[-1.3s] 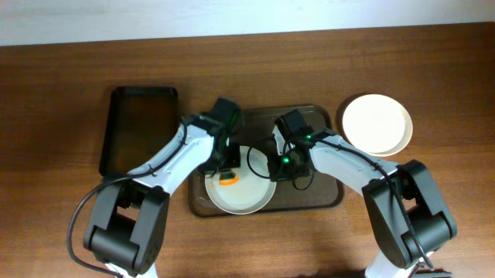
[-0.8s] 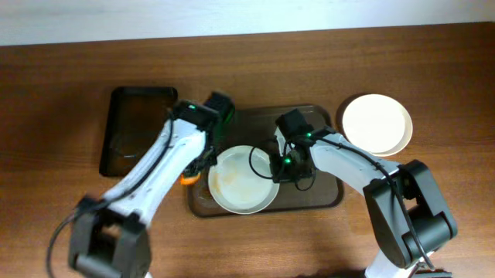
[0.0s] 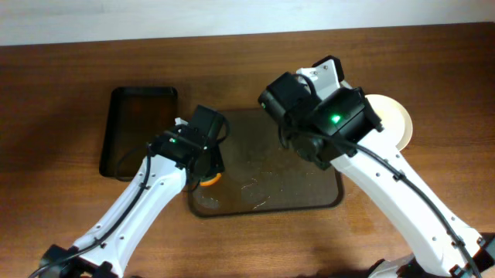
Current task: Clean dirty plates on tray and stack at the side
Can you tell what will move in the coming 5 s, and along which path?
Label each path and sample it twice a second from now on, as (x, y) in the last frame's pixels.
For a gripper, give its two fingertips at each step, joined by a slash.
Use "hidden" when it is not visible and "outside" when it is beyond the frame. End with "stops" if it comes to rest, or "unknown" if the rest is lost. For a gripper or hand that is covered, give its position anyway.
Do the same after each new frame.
white plate: hidden (368, 82) (397, 104) (377, 124) stops
green and orange sponge: (210, 178) (218, 184) (213, 179) (182, 160) (139, 146) stops
robot's left gripper: (205, 167)/(205, 167) (217, 175)/(217, 175) (217, 175)/(217, 175) (149, 132)/(149, 132) (128, 146)/(160, 129) (113, 187)/(153, 168) (113, 187)/(153, 168) (113, 187)/(153, 168) (113, 187)/(153, 168) (113, 187)/(153, 168) (114, 201)/(156, 189)
robot's right gripper: (359, 102)/(359, 102) (380, 82)/(380, 82) (411, 113)/(419, 118) (327, 120)/(338, 124) (239, 171)/(262, 158) (284, 238)/(321, 205) (284, 233)/(319, 198) (303, 203)/(334, 169) (325, 175)/(363, 164) (330, 173)/(368, 164) (330, 172)/(369, 164)

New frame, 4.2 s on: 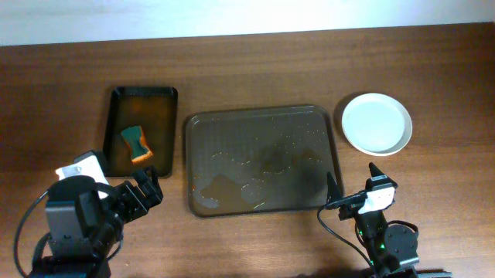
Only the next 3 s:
robot's left gripper: (113, 187)/(153, 168) (114, 188)/(153, 169) (133, 191)/(172, 188) (125, 181)/(165, 177) (120, 181)/(162, 177) stops

